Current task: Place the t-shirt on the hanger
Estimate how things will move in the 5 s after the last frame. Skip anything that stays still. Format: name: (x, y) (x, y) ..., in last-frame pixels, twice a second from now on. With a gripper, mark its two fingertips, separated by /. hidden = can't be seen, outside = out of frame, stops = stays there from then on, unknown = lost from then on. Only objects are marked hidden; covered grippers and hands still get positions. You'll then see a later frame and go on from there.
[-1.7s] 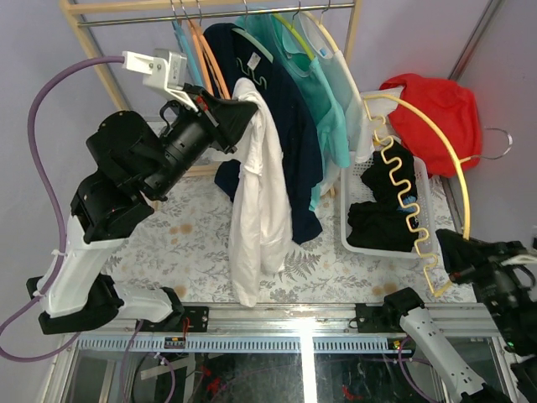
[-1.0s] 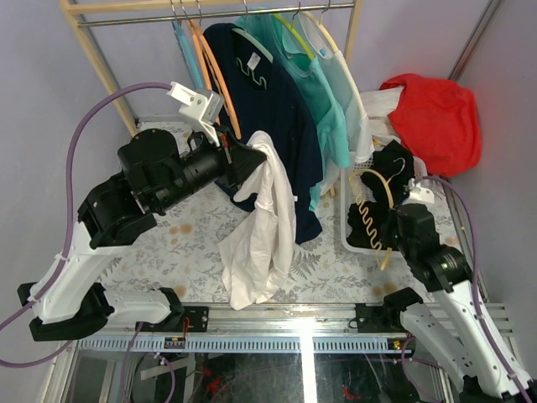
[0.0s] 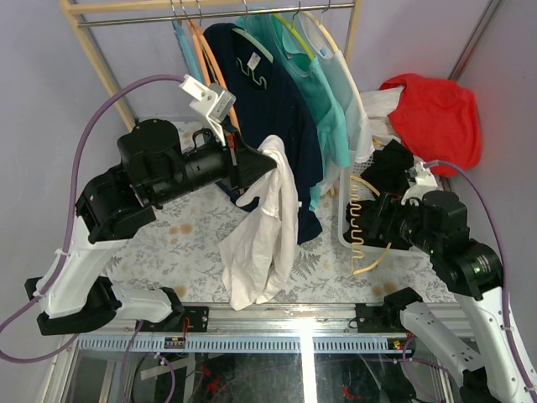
white t-shirt: (263, 228) (275, 243) (278, 251) (279, 246) (279, 249) (280, 246) (293, 234) (298, 226) (301, 225) (304, 224) (306, 222)
robot's left gripper: (277, 157)/(277, 157) (268, 170)/(268, 170) (272, 176)/(272, 176) (277, 176)/(277, 176) (284, 176)/(284, 176) (290, 172)/(290, 172) (288, 160)/(288, 160) (276, 145)/(276, 145) (287, 142)/(287, 142) (292, 136)/(292, 136) (305, 130)/(305, 130)
robot's right gripper: (354, 217)/(374, 218) (319, 200)/(325, 193) (323, 219)/(320, 203) (301, 230)/(297, 216) (297, 235)/(292, 223) (298, 216)/(298, 216) (332, 196)/(332, 196) (331, 194)/(331, 194) (334, 205)/(334, 205) (327, 216)/(327, 216) (327, 218)/(327, 218)

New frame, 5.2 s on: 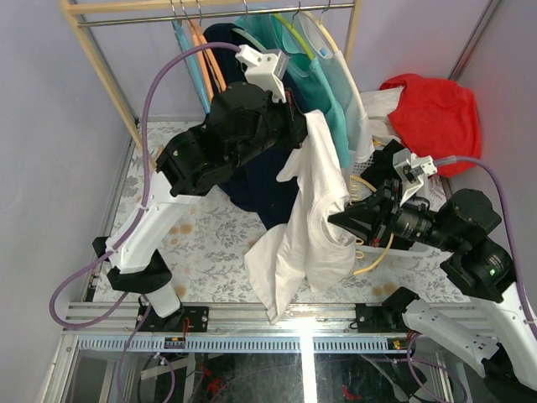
white t-shirt: (307, 221) (295, 216) (290, 230) (290, 242) (291, 248) (292, 251) (291, 254) (290, 252) (289, 250) (285, 244) (260, 220)
robot's left gripper: (307, 117)/(307, 117) (276, 112)/(276, 112) (254, 161)/(254, 161) (239, 186)/(247, 186) (244, 187)/(254, 187) (269, 211)/(282, 210) (289, 223)/(302, 223) (288, 225)/(294, 225) (287, 221)/(287, 221) (273, 209)/(273, 209) (224, 163)/(224, 163)
robot's right gripper: (327, 213)/(327, 213) (309, 195)/(309, 195) (314, 213)/(314, 213) (304, 233)/(304, 233) (299, 230)/(299, 230) (296, 224)/(296, 224) (295, 224)/(295, 224) (298, 223)/(298, 223) (299, 221)/(299, 221) (304, 215)/(304, 215) (290, 179)/(290, 179)

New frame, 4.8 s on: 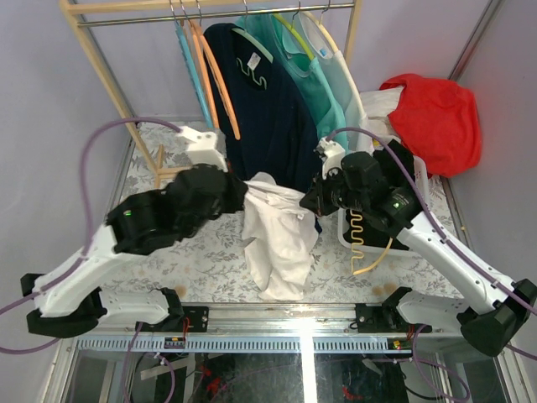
white t-shirt: (280, 235) (230, 201) (252, 234) (239, 221) (249, 238) (244, 234) (243, 233) (240, 231) stops
robot's left gripper: (246, 183)/(246, 183) (192, 102)/(192, 102) (254, 219)/(254, 219) (227, 145)/(227, 145) (243, 218)/(243, 218) (263, 209)/(263, 209) (267, 206)/(267, 206) (261, 193)/(261, 193) (258, 191)/(258, 191) (257, 193)/(257, 193) (254, 190)/(254, 190)
robot's right gripper: (302, 201)/(302, 201) (256, 133)/(256, 133) (313, 241)/(313, 241) (272, 180)/(272, 180) (301, 247)/(301, 247) (305, 238)/(314, 236) (295, 228)/(307, 219) (289, 249)/(297, 238) (285, 232)/(293, 225) (281, 213)/(288, 206) (279, 215)/(279, 211)

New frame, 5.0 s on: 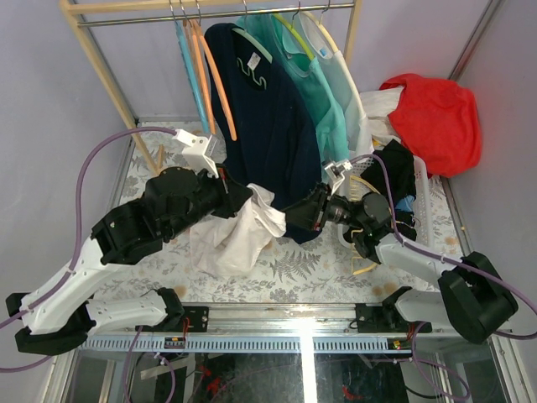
white t-shirt: (236, 230) (235, 228) (238, 234) (239, 236) (236, 232) (229, 207) (163, 185) (237, 256) (238, 251) (259, 245) (260, 245)
robot's left gripper: (253, 189)/(253, 189) (246, 187)/(246, 187) (259, 200)/(259, 200) (259, 202)/(259, 202) (255, 196)/(255, 196) (200, 151)/(200, 151) (139, 90)/(139, 90) (249, 219)/(249, 219) (248, 204)/(248, 204) (268, 226)/(277, 227) (294, 243)/(305, 243)
robot's right gripper: (280, 216)/(280, 213) (305, 209)/(307, 203) (286, 218)/(289, 199) (287, 225)/(286, 205) (275, 236)/(276, 222) (240, 138)/(240, 138) (200, 143)/(200, 143) (291, 235)/(291, 235) (304, 206)/(304, 206) (313, 192)/(313, 192) (313, 195)/(313, 195)

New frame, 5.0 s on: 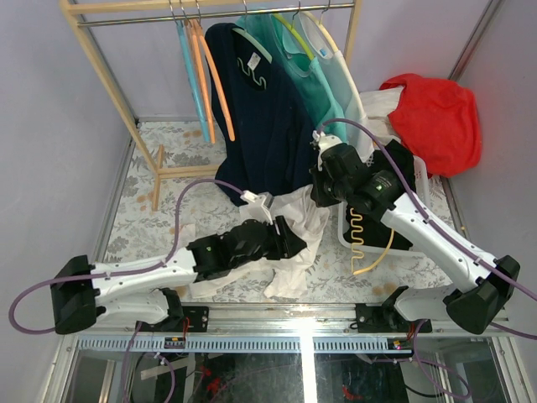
white t-shirt: (260, 245) (261, 244) (259, 238) (238, 208) (197, 190) (182, 190) (190, 208) (237, 254) (238, 250) (240, 251) (242, 254)
robot's left gripper: (295, 244)/(306, 244) (291, 231)/(303, 228) (288, 213)/(288, 213) (212, 160)/(212, 160) (180, 120)/(180, 120) (101, 111)/(101, 111) (233, 165)/(233, 165) (248, 241)/(248, 241) (239, 225)/(239, 225) (265, 243)/(265, 243) (278, 237)/(278, 237)
robot's right gripper: (312, 195)/(312, 195) (313, 194)/(313, 194) (316, 193)/(316, 193) (278, 166)/(278, 166) (248, 150)/(248, 150) (205, 117)/(205, 117) (264, 192)/(264, 192) (308, 232)/(308, 232) (311, 214)/(311, 214) (315, 230)/(331, 227) (354, 222)/(379, 228)

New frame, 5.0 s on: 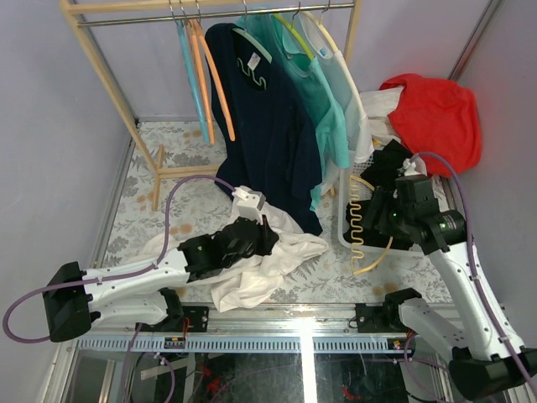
white t-shirt: (242, 254) (241, 254) (240, 253) (240, 253) (239, 252) (239, 251) (236, 249) stops
yellow wavy hanger: (371, 223) (371, 223) (371, 223) (370, 222) (369, 220) (375, 213) (368, 225) (358, 257) (354, 283) (341, 272) (333, 267)
robot's left gripper: (278, 236)/(278, 236) (278, 235)/(278, 235) (279, 230)/(279, 230) (278, 230)/(278, 230) (277, 228)/(277, 228) (274, 227)/(274, 227) (272, 217)/(272, 217) (265, 210)/(265, 210) (269, 213)/(269, 213) (273, 218)/(273, 218) (273, 212)/(273, 212)
robot's right gripper: (361, 220)/(386, 228) (383, 222)/(401, 236) (381, 224)/(390, 234) (384, 213)/(388, 219) (382, 204)/(385, 209) (383, 201)/(384, 202) (380, 190)/(382, 191) (366, 235)/(367, 235) (355, 256)/(356, 256) (344, 245)/(346, 245) (336, 240)/(337, 241)

